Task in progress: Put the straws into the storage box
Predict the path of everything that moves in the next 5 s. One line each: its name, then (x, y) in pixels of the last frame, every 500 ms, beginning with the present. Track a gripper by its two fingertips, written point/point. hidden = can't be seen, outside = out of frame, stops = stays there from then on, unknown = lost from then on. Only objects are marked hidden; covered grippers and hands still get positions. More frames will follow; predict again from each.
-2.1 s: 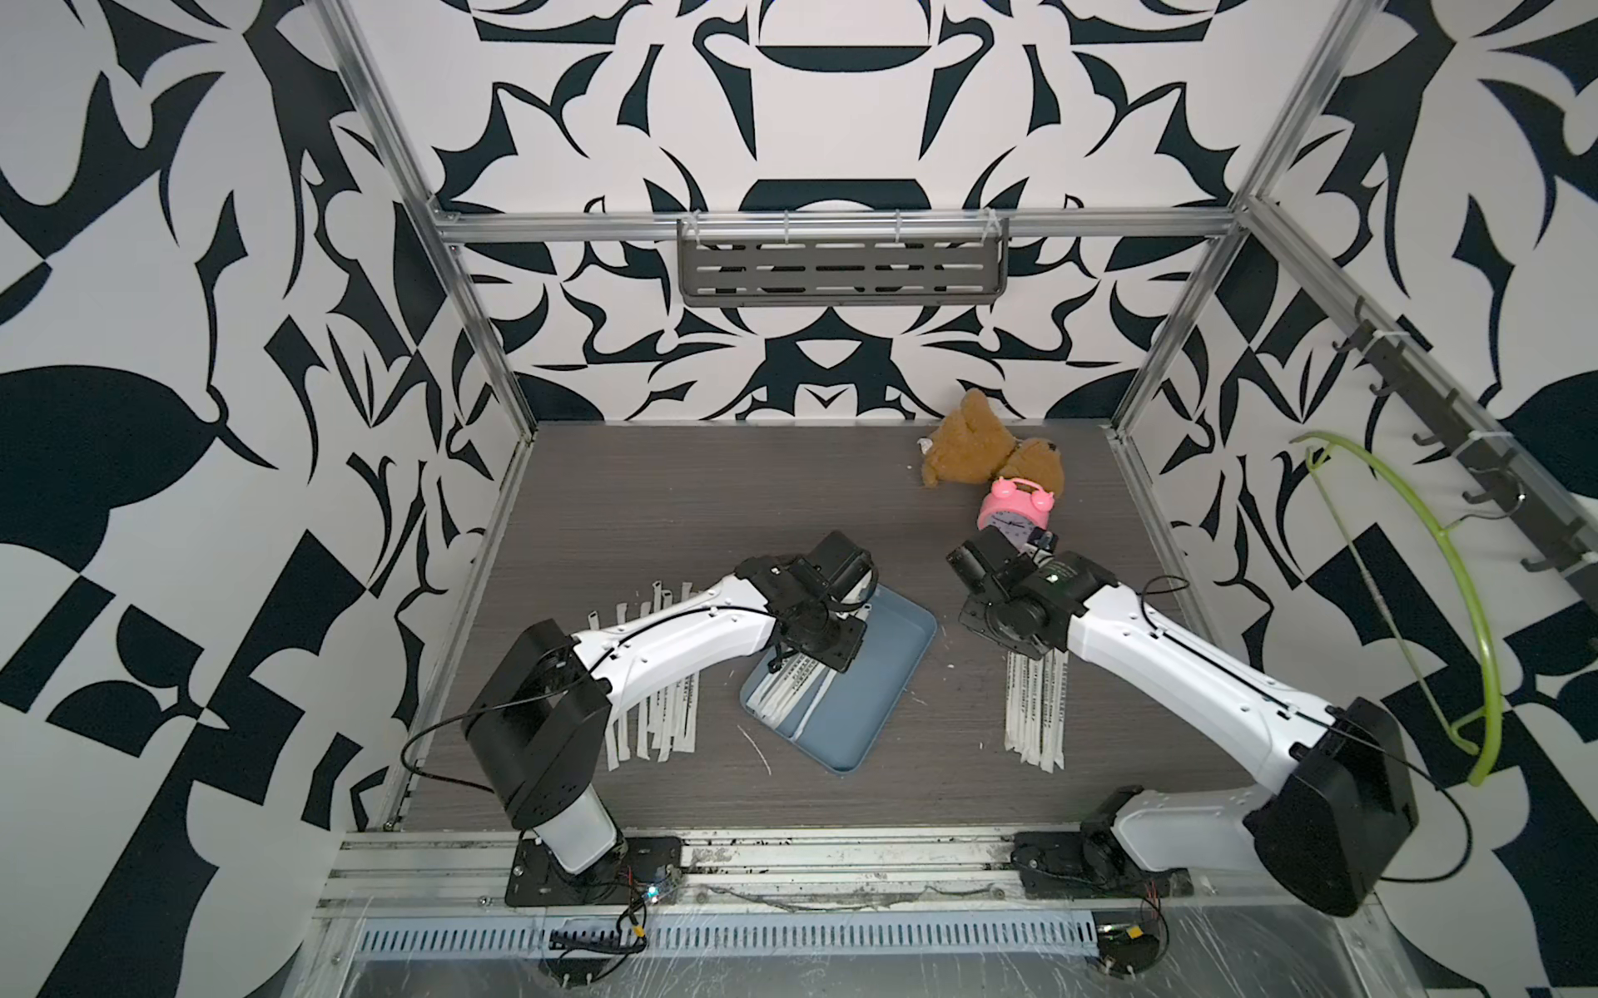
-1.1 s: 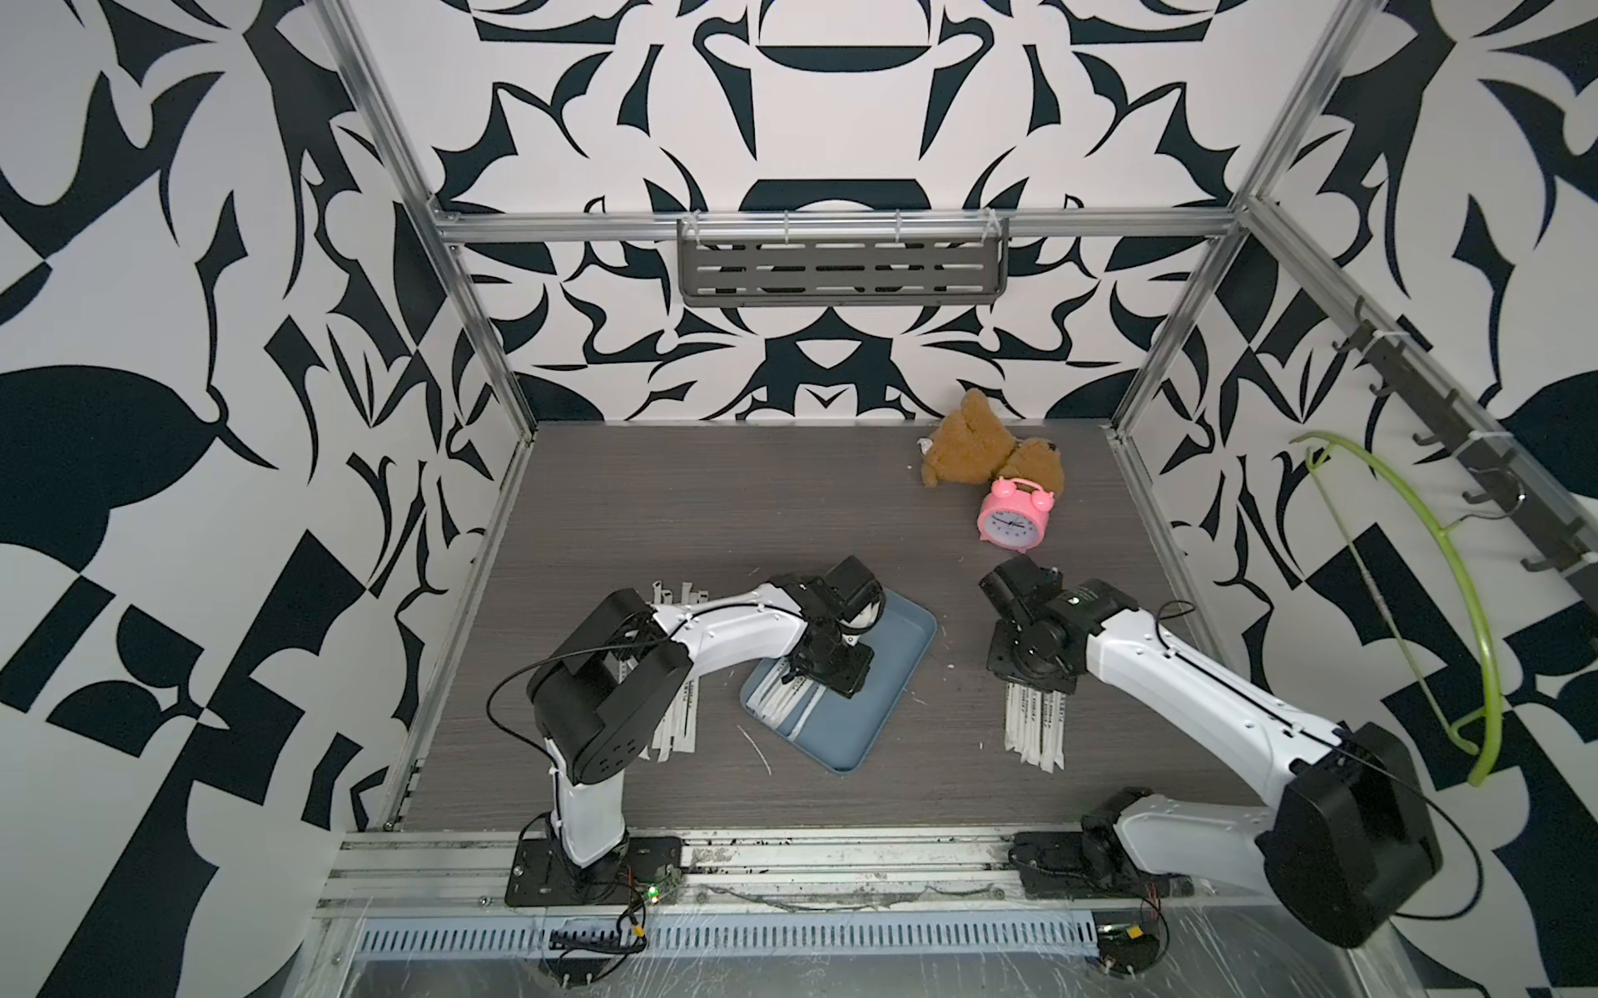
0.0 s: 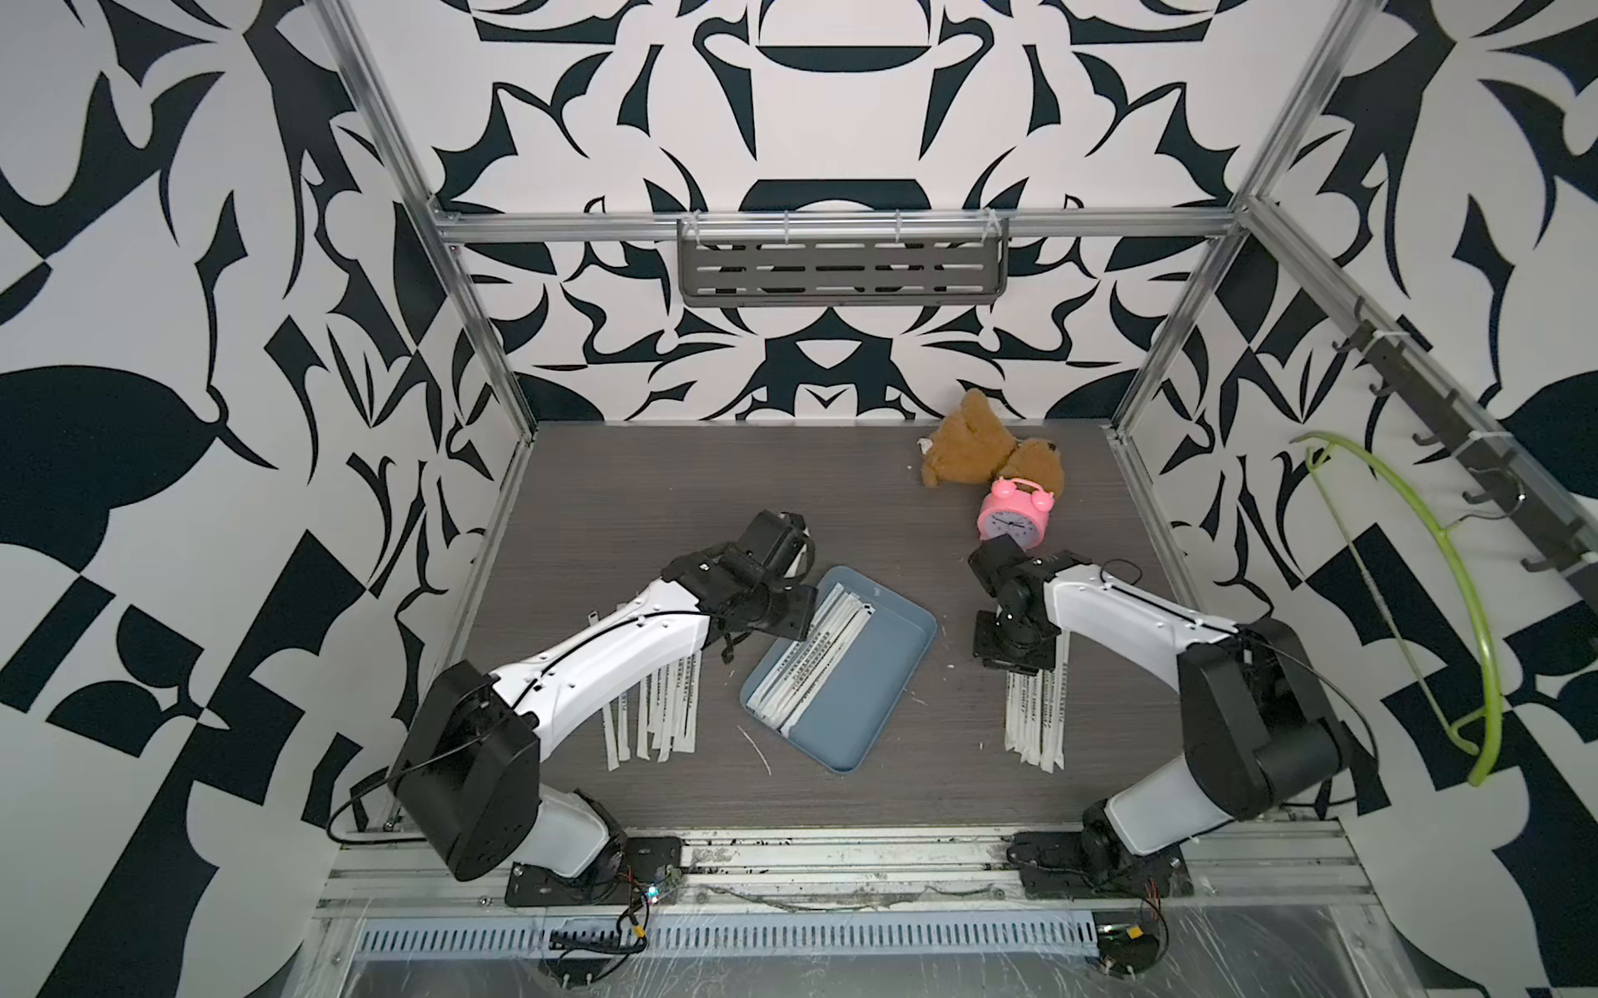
white paper-wrapped straw: (1011, 671) (1010, 671) (1009, 671) (987, 668) (970, 672) (970, 680) (954, 674) (898, 666) (846, 668) stops
robot's left gripper: (779, 606)/(814, 615) (769, 605)/(803, 614) (765, 602)/(800, 610) (772, 603)/(806, 610) (773, 603)/(807, 610) (770, 608)/(804, 615) (761, 616)/(795, 623) (740, 614)/(774, 617) stops
robot's right gripper: (994, 665)/(1010, 668) (998, 658)/(1013, 662) (1003, 661)/(1015, 663) (989, 658)/(993, 659) (972, 673)/(975, 674) (970, 672)/(980, 677) (970, 668)/(973, 669) (890, 641)/(891, 642) (852, 655)/(852, 655) (843, 664)/(849, 669) (843, 664)/(853, 672)

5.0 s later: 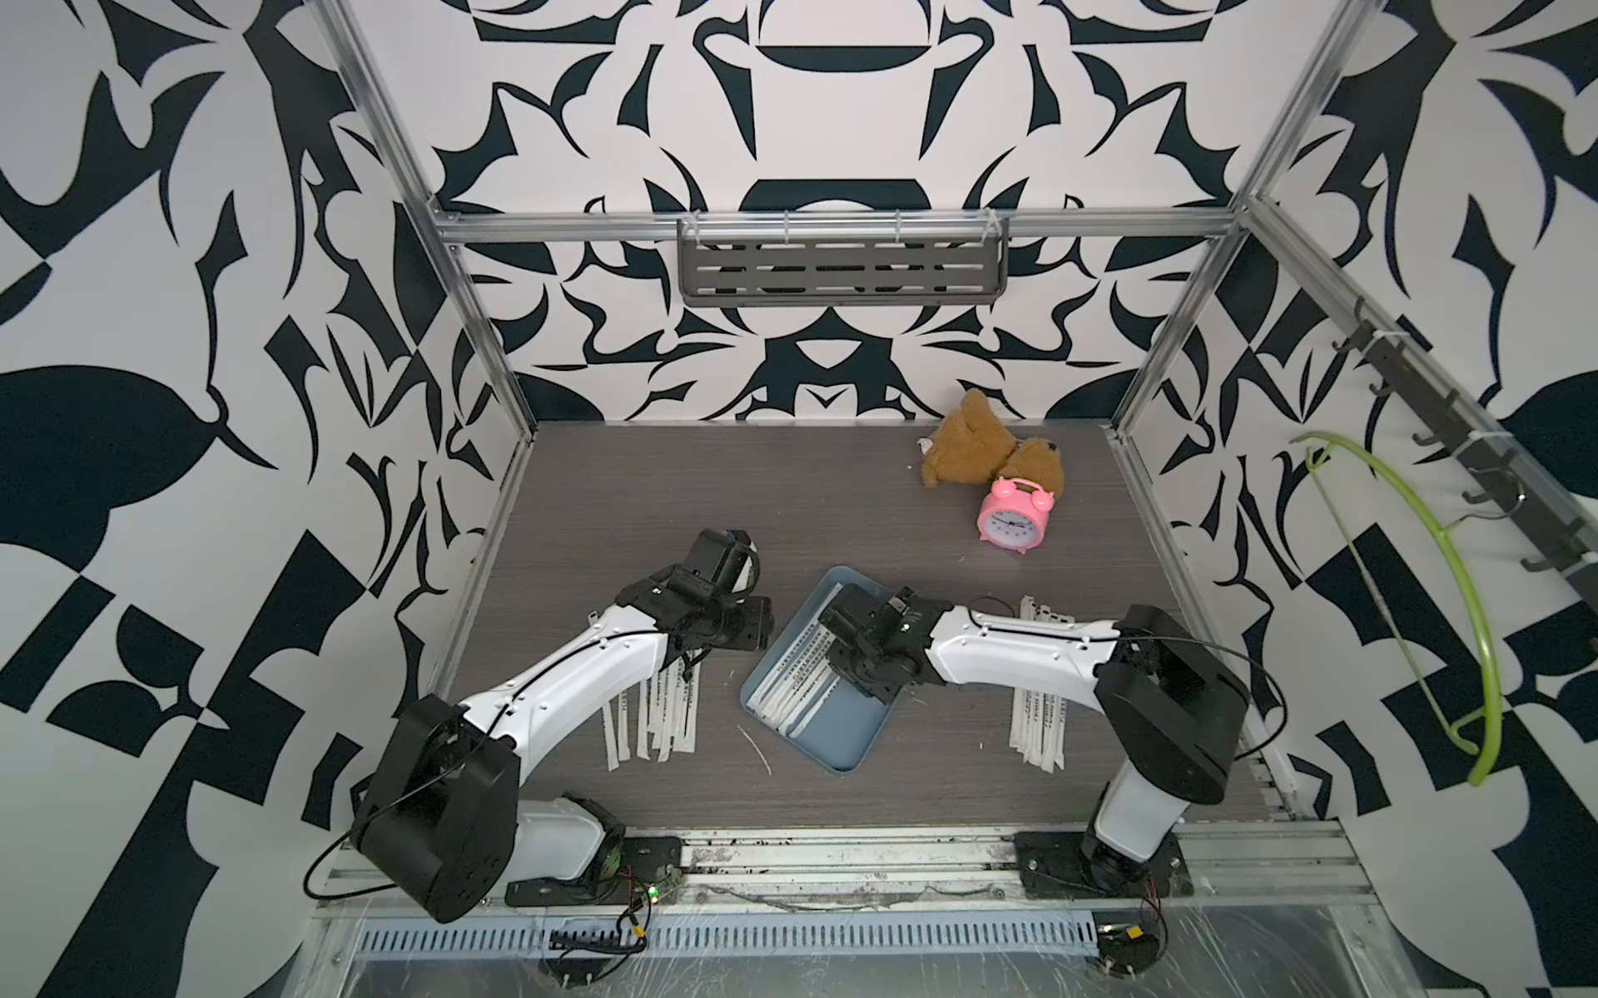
robot's left gripper: (738, 623)/(772, 625) (696, 634)/(717, 629) (697, 664)/(714, 660) (689, 663)/(707, 659) (686, 662)/(705, 658) (690, 666)/(701, 664) (700, 661)/(702, 661) (720, 631)/(722, 630) (725, 640)/(734, 640) (696, 655)/(714, 653) (699, 657)/(708, 656)
robot's right gripper: (843, 664)/(853, 672) (871, 622)/(883, 627) (887, 621)/(900, 625) (885, 621)/(898, 625) (882, 624)/(894, 628) (882, 627)/(894, 631) (882, 627)/(894, 631) (886, 623)/(898, 627) (907, 612)/(919, 617) stops

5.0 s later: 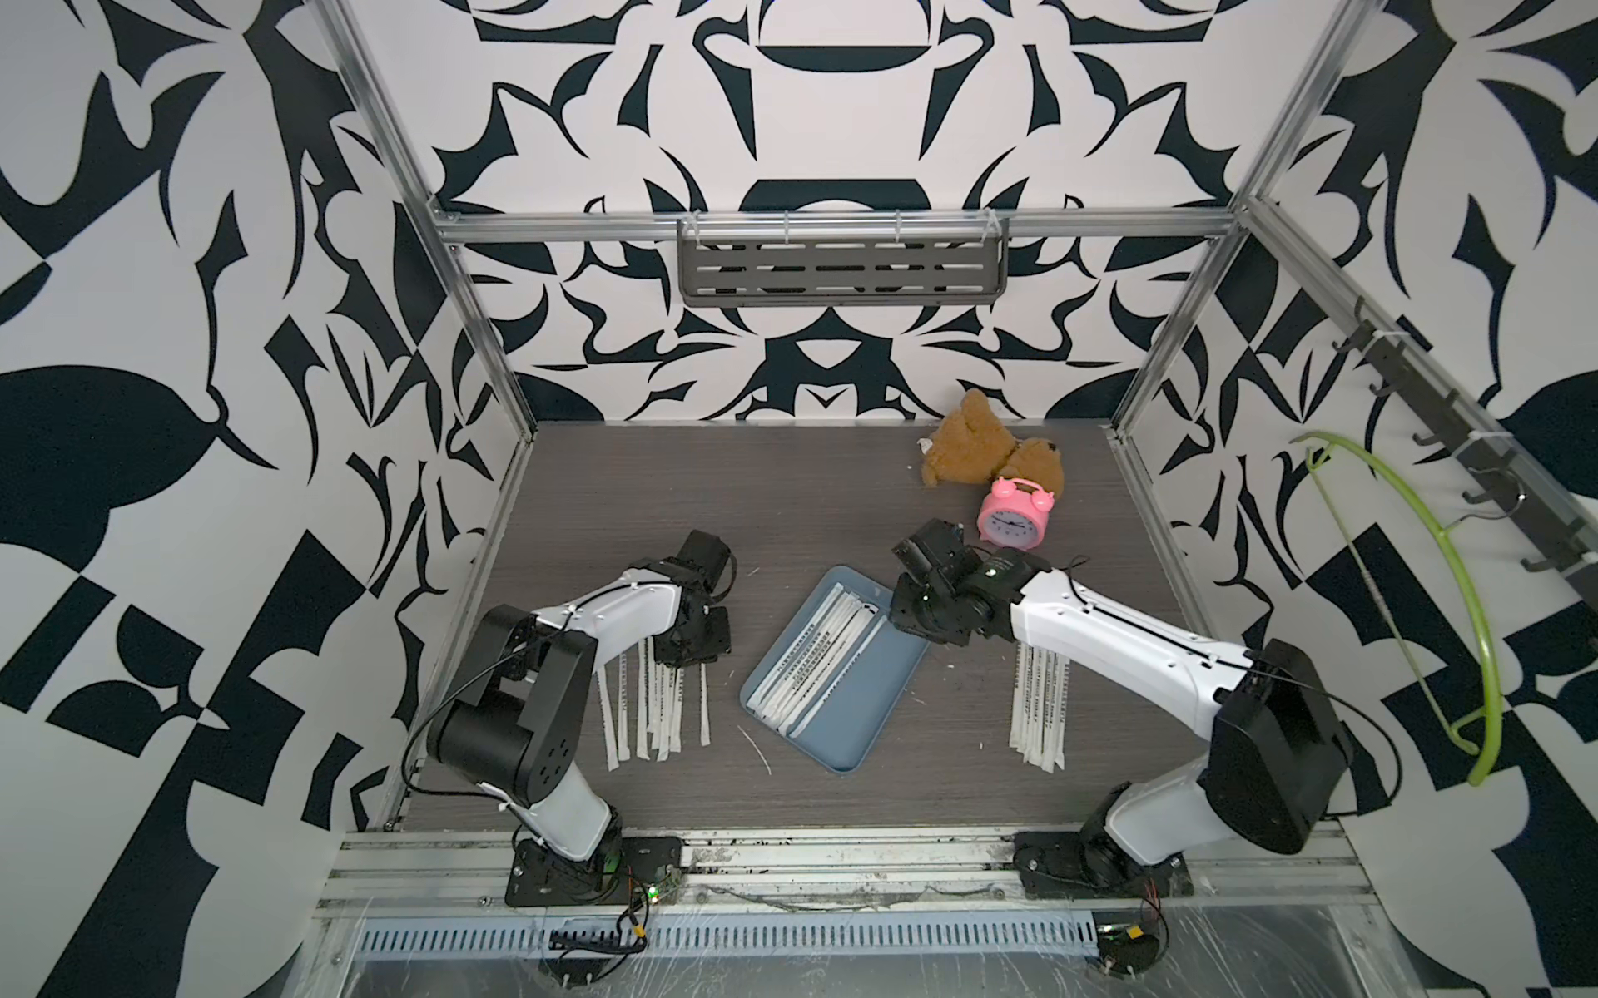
white paper-wrapped straw: (704, 666) (724, 636) (844, 678) stops
robot's left gripper: (699, 657)/(708, 656) (725, 620)/(727, 620) (850, 663)/(851, 663) (855, 679)/(856, 680) (850, 682)/(853, 684) (843, 679)/(852, 685) (847, 643)/(864, 655) (760, 589)/(798, 599) (751, 594)/(790, 602) (737, 600)/(777, 604) (733, 606)/(773, 610)
robot's right gripper: (900, 615)/(912, 619) (905, 616)/(916, 620) (974, 590)/(986, 596) (974, 598)/(985, 604) (973, 602)/(984, 608) (972, 604)/(983, 609) (1011, 634)/(1023, 639) (1024, 681)/(1039, 686) (1006, 677)/(1018, 681) (998, 670)/(1013, 675) (1015, 678)/(1028, 682)

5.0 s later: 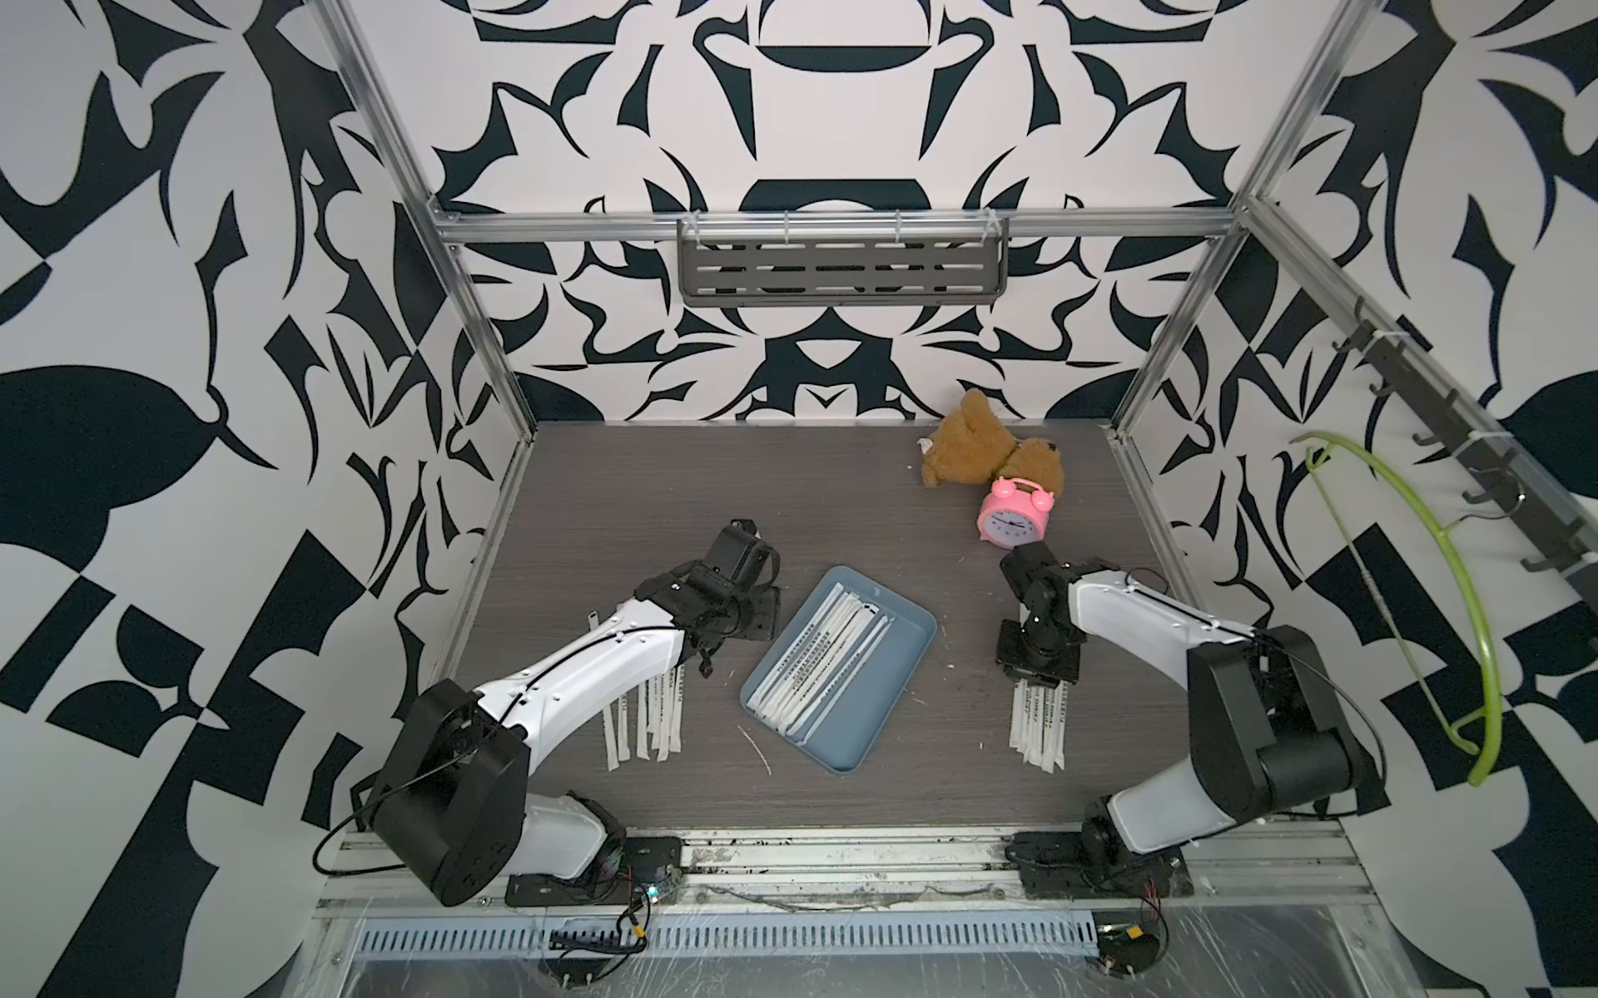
white paper-wrapped straw: (1021, 671) (1018, 669) (1001, 671) (999, 670) (961, 659) (895, 652) (859, 674) stops
robot's right gripper: (1015, 678)/(1028, 682) (1012, 677)/(1020, 679) (991, 674)/(1006, 680) (995, 668)/(1005, 671) (983, 653)/(986, 654) (880, 637)/(880, 638) (860, 668)/(860, 668) (856, 676)/(856, 676) (860, 679)/(865, 683) stops

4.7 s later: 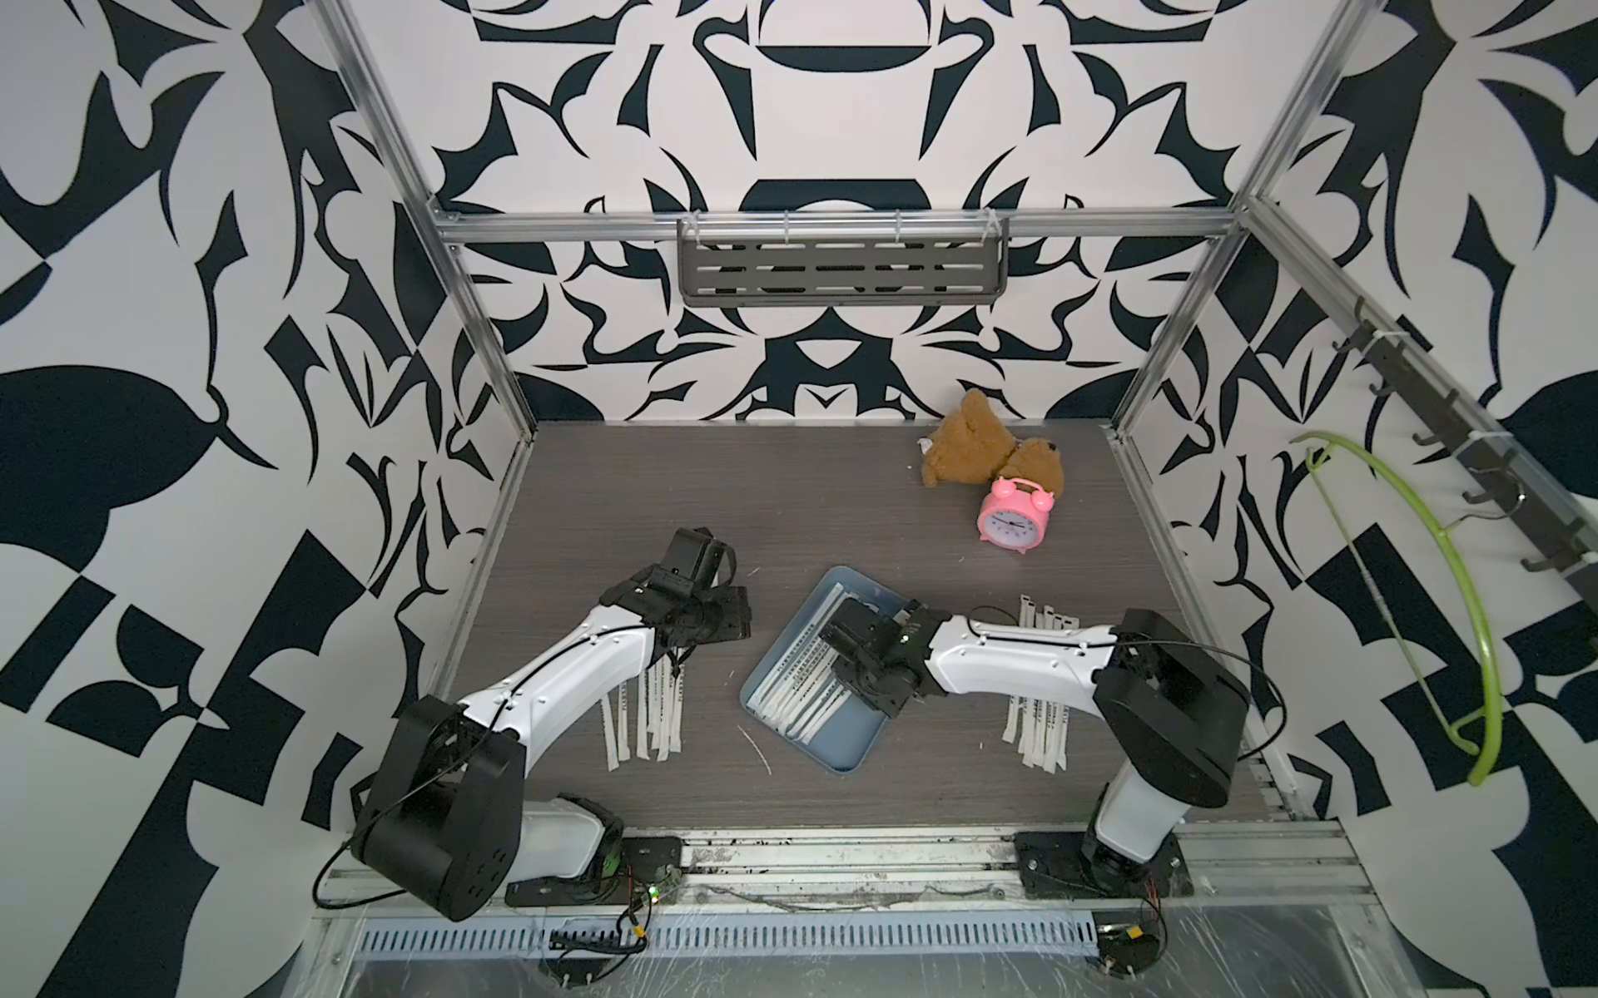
white paper-wrapped straw: (622, 681) (622, 681) (622, 681) (622, 681) (628, 676) (633, 672) (640, 635) (762, 602) (813, 623) (840, 657) (866, 691)
robot's left gripper: (710, 620)/(748, 615) (680, 617)/(717, 609) (584, 656)/(616, 633) (610, 671)/(634, 657) (614, 682)/(635, 670) (629, 672)/(632, 670) (635, 637)/(636, 636) (760, 592)/(761, 593) (850, 664)/(851, 665) (866, 683)/(868, 684) (870, 695)/(871, 696)
robot's right gripper: (852, 676)/(862, 684) (861, 663)/(877, 672) (863, 611)/(880, 614) (884, 598)/(902, 600) (885, 603)/(902, 606) (886, 604)/(902, 606) (888, 605)/(904, 608) (929, 583)/(945, 588) (977, 575)/(993, 580) stops

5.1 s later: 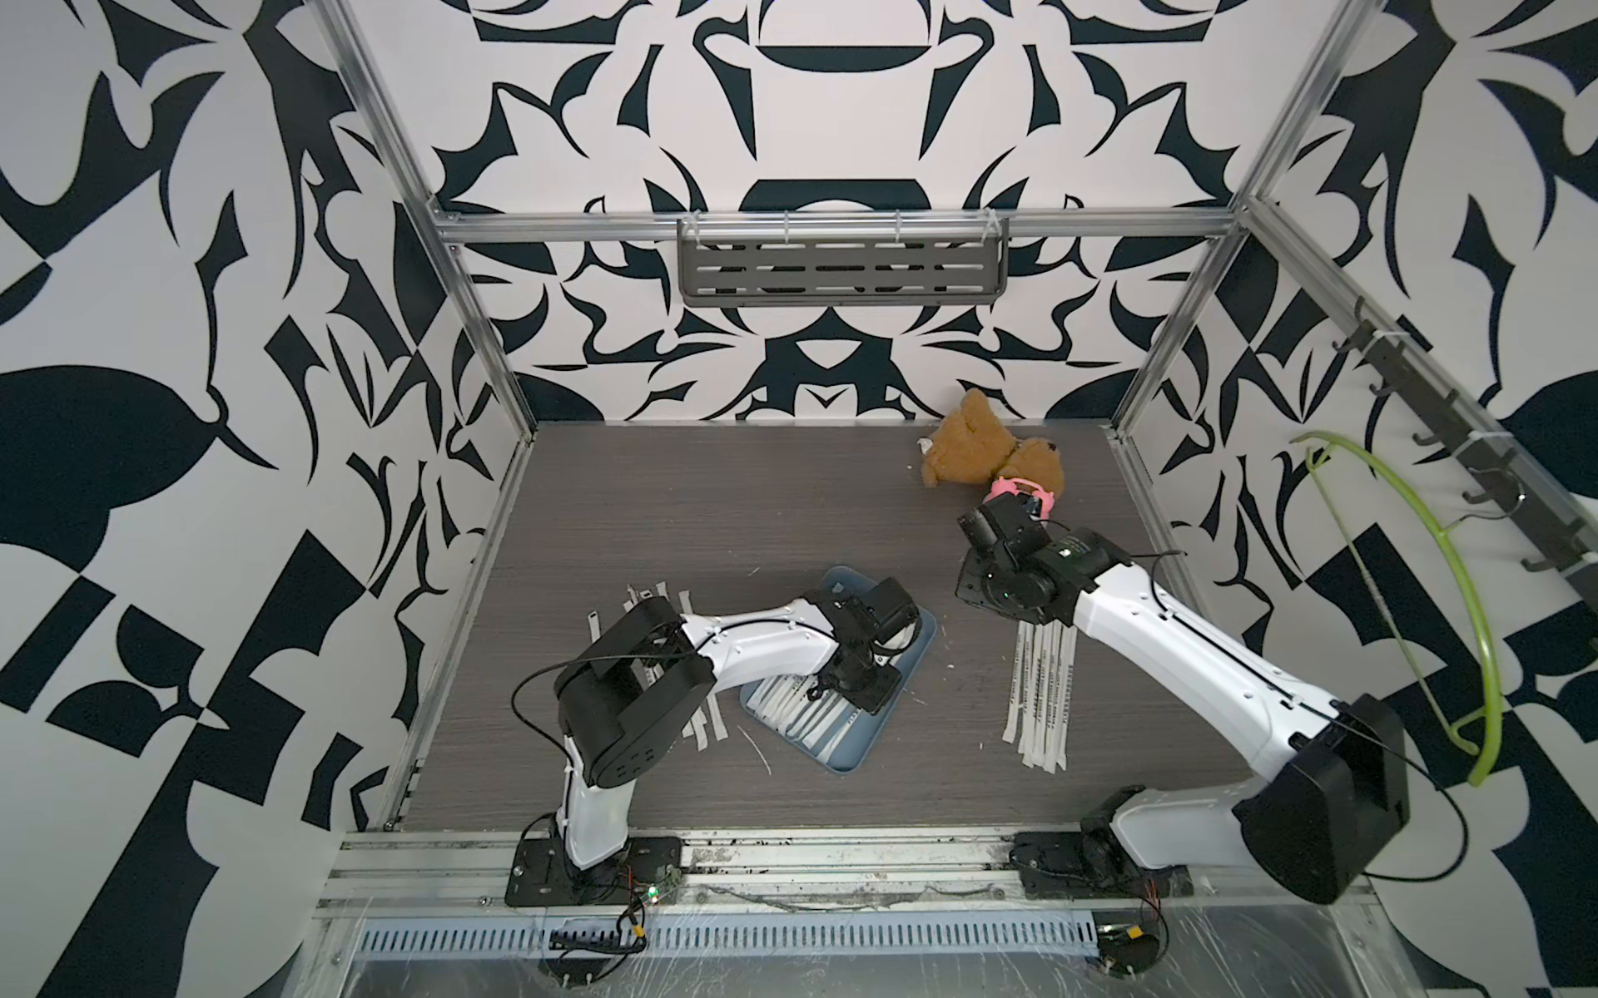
white paper-wrapped straw: (1019, 669) (1019, 669) (1019, 669) (1019, 669) (1019, 669) (1019, 669) (1019, 669) (1018, 668) (1009, 661) (971, 644) (916, 621)
robot's left gripper: (872, 695)/(873, 696) (868, 691)/(872, 694) (866, 690)/(874, 696) (861, 673)/(876, 684) (771, 594)/(816, 610) (729, 598)/(776, 605) (727, 599)/(774, 602) (733, 604)/(779, 606) (734, 604)/(780, 606) (728, 605)/(774, 607) (715, 591)/(759, 590)
robot's right gripper: (976, 585)/(992, 590) (976, 585)/(991, 591) (975, 586)/(990, 591) (1002, 629)/(1018, 634) (1010, 671)/(1025, 675) (1001, 678)/(1016, 681) (1006, 679)/(1020, 682) (1007, 678)/(1022, 681) (1012, 675)/(1014, 675) (974, 652)/(974, 652) (882, 649)/(882, 649)

